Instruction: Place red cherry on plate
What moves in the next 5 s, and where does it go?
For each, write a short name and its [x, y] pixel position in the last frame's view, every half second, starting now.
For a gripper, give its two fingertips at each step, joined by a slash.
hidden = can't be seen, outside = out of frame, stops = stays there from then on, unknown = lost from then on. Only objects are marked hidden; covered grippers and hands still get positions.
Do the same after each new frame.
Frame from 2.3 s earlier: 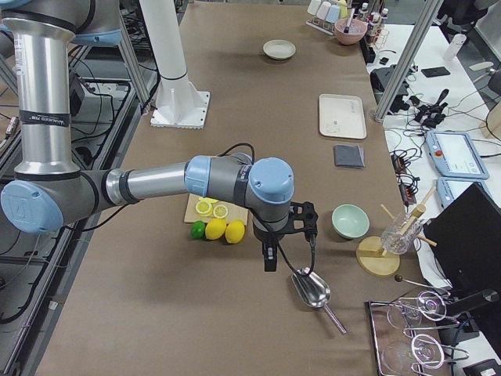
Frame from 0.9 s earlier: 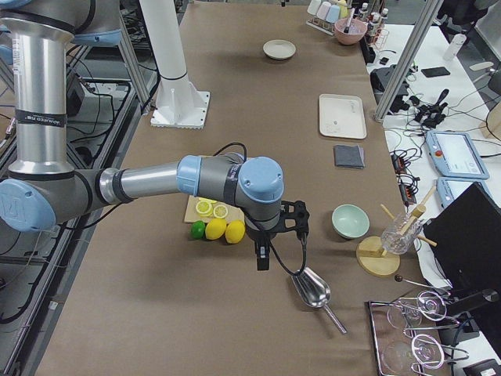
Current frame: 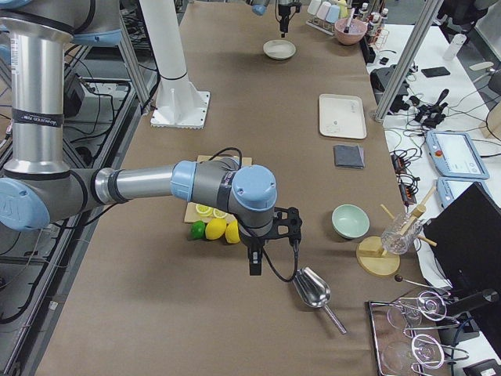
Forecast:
round cream plate: [279, 49] [279, 49] [279, 49] [279, 49] [279, 47] [279, 57] [279, 72] [275, 87] [267, 101] [262, 110] [262, 111]
robot's left gripper: [285, 36]/[282, 41] [283, 40]/[280, 45] [281, 42]/[278, 46] [280, 45]/[280, 45] [280, 45]/[280, 45] [286, 39]/[286, 39] [284, 57]/[284, 58] [273, 82]/[273, 82] [263, 96]/[263, 96] [263, 99]/[263, 100] [267, 94]/[266, 99]
robot's right gripper: [255, 238]/[256, 269] [254, 239]/[255, 270] [253, 240]/[254, 271] [253, 240]/[254, 271] [253, 240]/[253, 272] [252, 242]/[252, 273] [252, 243]/[251, 275] [251, 244]/[251, 275] stops

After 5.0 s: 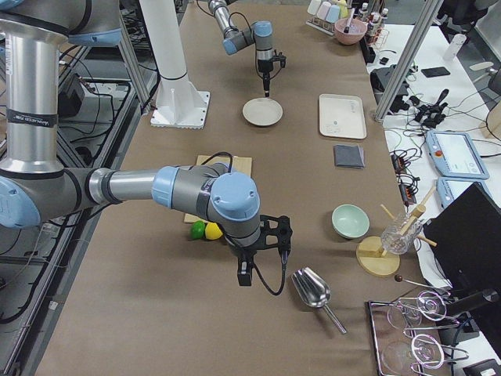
dark red cherry pair: hidden hidden [225, 169] [225, 169] [225, 169] [225, 169] [225, 169] [225, 169] [225, 169] [229, 159] [232, 149]
robot's left gripper: [268, 92]/[267, 98] [276, 63]/[275, 67] [281, 38]/[279, 40] [282, 28]/[279, 30] [283, 26]/[280, 27] stops
robot's right gripper: [250, 245]/[249, 278] [269, 223]/[270, 254] [263, 176]/[264, 202] [255, 154]/[257, 177] [246, 153]/[245, 171] [236, 152]/[234, 168] [230, 157]/[227, 172] [229, 165]/[227, 178] [227, 168]/[226, 174] [227, 163]/[227, 165] [234, 149]/[233, 152]

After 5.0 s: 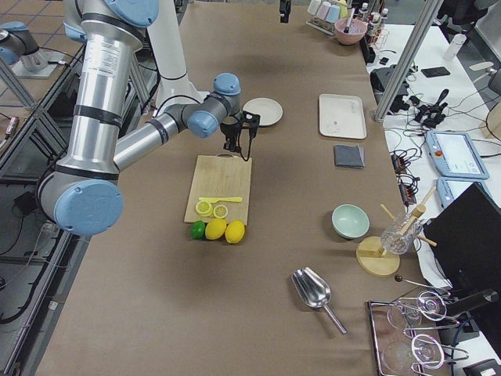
dark red cherry pair: [233, 148] [248, 124] [263, 100] [272, 88] [272, 94] [272, 99] [263, 105] [254, 110] [255, 113] [257, 116] [258, 117]
robot's left gripper: [285, 26]/[282, 26] [287, 24]/[284, 24] [289, 17]/[285, 20] [285, 7]/[284, 12] [280, 4]/[279, 9] [276, 0]/[277, 6] outside/[275, 3] stops
robot's right gripper: [234, 148]/[234, 151] [250, 129]/[249, 131] [268, 95]/[268, 97] [275, 88]/[275, 89] [282, 97]/[282, 98] [275, 103]/[275, 104] [263, 107]/[263, 109] [254, 111]/[255, 112] [255, 108]/[255, 110] [258, 110]/[258, 112] [261, 107]/[263, 114]

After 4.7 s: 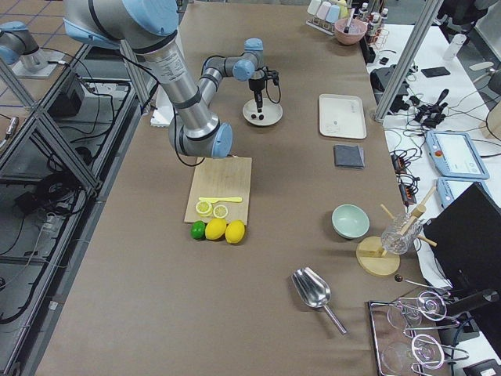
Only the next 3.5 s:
robot's left gripper: outside/[274, 2] outside/[273, 2] outside/[271, 3] [275, 0]/[273, 5] outside/[281, 3] [285, 6]/[284, 11] [283, 5]/[281, 12] outside/[280, 6]
robot's right gripper: [259, 109]/[260, 113] [268, 103]/[271, 113] [286, 119]/[291, 132] [291, 167]/[300, 184] [276, 197]/[285, 220] [268, 215]/[276, 241] [274, 228]/[280, 256] [270, 237]/[277, 266]

